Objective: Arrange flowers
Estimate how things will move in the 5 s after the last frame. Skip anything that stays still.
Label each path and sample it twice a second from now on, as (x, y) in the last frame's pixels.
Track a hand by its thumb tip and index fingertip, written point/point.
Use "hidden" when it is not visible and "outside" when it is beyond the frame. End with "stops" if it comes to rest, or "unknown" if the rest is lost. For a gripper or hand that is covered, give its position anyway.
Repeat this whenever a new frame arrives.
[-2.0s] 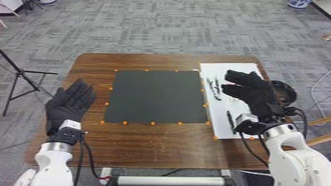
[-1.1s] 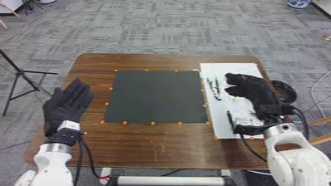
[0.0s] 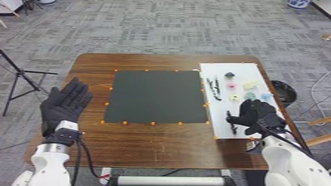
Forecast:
left hand: (55, 88)/(76, 78) (54, 89)/(75, 79) (53, 89)/(74, 80) (53, 89)/(74, 79) (53, 89)/(74, 79) (49, 89)/(71, 79) (41, 89)/(63, 79) (25, 91)/(48, 81) (21, 91)/(44, 80) (25, 90)/(49, 79) (29, 88)/(53, 78)
right hand: (227, 120)/(241, 113) (229, 123)/(241, 114) (227, 128)/(237, 117) (226, 127)/(232, 116) (224, 126)/(226, 116) (223, 124)/(225, 115) (208, 117)/(210, 108) (173, 103)/(175, 95) (152, 100)/(155, 91) (140, 103)/(143, 95) (128, 107)/(132, 98)

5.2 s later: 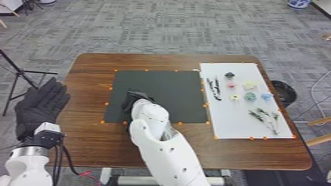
branched green sprig with buds: (265, 120) (265, 120) (265, 120) (265, 120) hidden (265, 120) (265, 120) (266, 120) (263, 116) (236, 101) (196, 92)
left hand: (31, 88)/(54, 78) (30, 87)/(54, 77) (30, 87)/(54, 77) (28, 86)/(53, 76) (25, 85)/(50, 73) (36, 73)/(60, 62) (45, 68)/(70, 56) (61, 67)/(83, 57) (68, 69)/(88, 61) stops
right hand: (123, 108)/(127, 100) (123, 103)/(131, 94) (124, 97)/(134, 89) (138, 91)/(150, 82) (207, 87)/(219, 76) (264, 101)/(276, 90) (273, 119)/(284, 109) (270, 126)/(279, 117) (269, 123)/(272, 116) (245, 108)/(248, 101) (205, 95)/(210, 88)

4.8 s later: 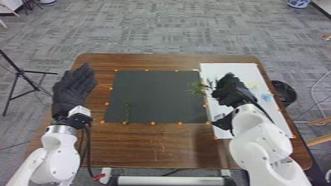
branched green sprig with buds: (202, 89) (185, 97) (169, 104) (152, 112) (153, 111) (154, 109) stops
left hand: (68, 71)/(86, 63) (71, 70)/(89, 63) (75, 69)/(93, 62) (78, 68)/(96, 61) (74, 69)/(92, 62) (74, 69)/(93, 62) (75, 69)/(94, 63) (75, 69)/(94, 63) (73, 69)/(92, 62) (73, 73)/(92, 65) (73, 74)/(91, 66)
right hand: (213, 95)/(216, 88) (194, 96)/(200, 89) (176, 97)/(183, 91) (157, 98)/(167, 92) (158, 115)/(165, 106) (150, 120)/(157, 110) (142, 123)/(150, 112) (140, 125)/(148, 112) (176, 99)/(187, 89) (205, 97)/(220, 86) (205, 97)/(219, 86)

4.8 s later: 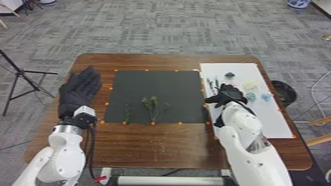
dark forked sprig: (215, 88) (215, 88) hidden (214, 88) (214, 87) (211, 78) (204, 80) (195, 92) (187, 105) (185, 108) (184, 108)
right hand: (205, 101)/(220, 89) (205, 92)/(217, 81) (206, 93)/(212, 83) (209, 94)/(211, 84) (211, 94)/(212, 85) (208, 87)/(212, 78) (202, 89)/(207, 80) (194, 100)/(198, 91) (186, 111)/(189, 102) (186, 107)/(191, 99) (187, 102)/(194, 95)

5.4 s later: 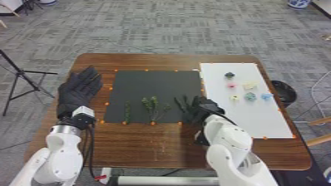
white flower: (235, 98) (235, 98) hidden hidden hidden hidden hidden (183, 81) (138, 93) (118, 99) (115, 101)
left hand: (72, 73)/(92, 66) (73, 73)/(93, 66) (72, 72)/(92, 65) (71, 72)/(90, 64) (72, 71)/(92, 63) (72, 69)/(91, 62) (68, 70)/(87, 62) (50, 76)/(71, 67) (38, 82)/(59, 73) (35, 83)/(55, 74) (38, 81)/(58, 71)
right hand: (186, 107)/(194, 101) (179, 110)/(185, 102) (197, 92)/(204, 86) (228, 95)/(232, 87) (230, 103)/(232, 92) (232, 106)/(234, 97) (224, 101)/(225, 93) (185, 85)/(184, 77) (141, 97)/(137, 88) (121, 102)/(117, 94) (118, 104)/(114, 96)

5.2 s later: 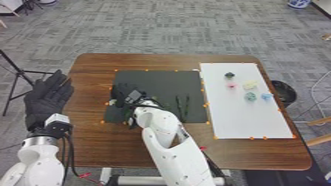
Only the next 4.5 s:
white flower: (113, 102) (118, 105) (122, 108) stops
teal flower: (250, 97) (250, 97) (250, 97) (250, 97) (250, 97) (249, 97) (247, 97) (244, 98) (241, 97) (236, 92)
left hand: (39, 80)/(59, 70) (40, 80)/(60, 70) (40, 80)/(61, 70) (50, 75)/(70, 66) (60, 70)/(80, 62) (66, 68)/(85, 60) (64, 70)/(84, 62) (63, 72)/(83, 64) stops
right hand: (116, 105)/(113, 97) (119, 105)/(116, 95) (122, 106)/(119, 94) (170, 103)/(170, 91) (219, 100)/(222, 87) (247, 99)/(252, 87) (245, 102)/(250, 91) (242, 104)/(248, 94) (240, 100)/(244, 94) (238, 95)/(241, 89)

